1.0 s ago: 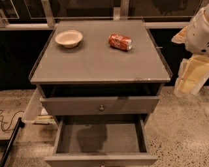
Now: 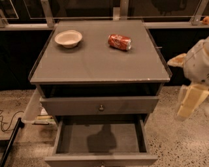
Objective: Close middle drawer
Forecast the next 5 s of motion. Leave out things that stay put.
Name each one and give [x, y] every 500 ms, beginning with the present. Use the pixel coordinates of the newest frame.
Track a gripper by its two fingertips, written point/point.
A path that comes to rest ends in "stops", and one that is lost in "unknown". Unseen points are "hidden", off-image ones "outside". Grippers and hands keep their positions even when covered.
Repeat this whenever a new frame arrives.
robot gripper: [168, 63]/[179, 118] [163, 99]/[168, 132] [160, 117]/[162, 138] [158, 127]/[159, 138] [155, 132]/[155, 140] [152, 141]/[152, 146] [150, 145]/[150, 150] [147, 148]/[147, 152] [138, 154]/[138, 158] [132, 160]/[133, 163] [128, 162]/[128, 166]

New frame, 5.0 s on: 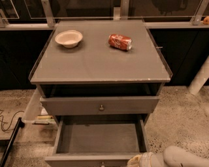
gray drawer with metal knob: [101, 141] [101, 141] [101, 141] [101, 140] [101, 136] [101, 125] [101, 120] [101, 117] [101, 115] [101, 115] [101, 113]
robot gripper: [128, 162]/[128, 166] [125, 163]/[126, 166] [126, 164]/[126, 166] [126, 161]/[126, 166] [126, 155]/[127, 166] [123, 142]/[124, 162] [121, 138]/[121, 147] [122, 134]/[122, 137] [122, 134]/[122, 136] [123, 132]/[122, 141] [125, 125]/[124, 153]

